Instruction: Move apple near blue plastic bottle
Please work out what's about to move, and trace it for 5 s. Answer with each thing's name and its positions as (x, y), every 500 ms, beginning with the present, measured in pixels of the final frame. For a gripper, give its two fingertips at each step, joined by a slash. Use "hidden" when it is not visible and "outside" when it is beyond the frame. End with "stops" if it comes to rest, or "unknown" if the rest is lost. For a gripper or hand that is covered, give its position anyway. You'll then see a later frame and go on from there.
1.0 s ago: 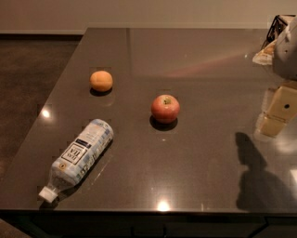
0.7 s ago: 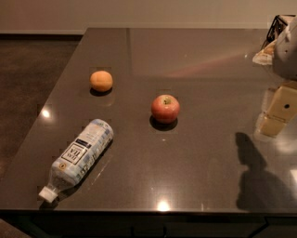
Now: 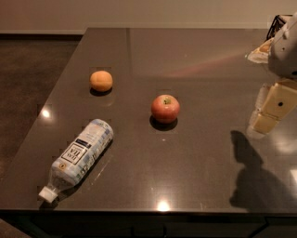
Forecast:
red apple: (165, 109) (165, 109) (165, 109) (165, 109) (165, 109) (165, 109) (165, 109) (164, 110) (161, 112) (149, 122) (142, 133)
robot gripper: (253, 136)/(248, 58) (236, 137)/(236, 62) (215, 139)/(219, 68) (199, 139)/(205, 72) (187, 139)/(195, 78) (175, 141)/(184, 83) (165, 138)/(173, 87) (160, 132)/(166, 92) (158, 126)/(162, 99) (149, 140)/(150, 107) (143, 152)/(142, 116)

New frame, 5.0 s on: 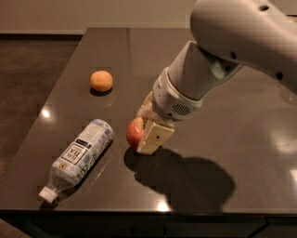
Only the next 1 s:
red apple: (142, 133) (139, 140) (134, 144)
robot gripper: (143, 152)/(142, 116) (140, 159)/(138, 122) (135, 163)/(134, 126)

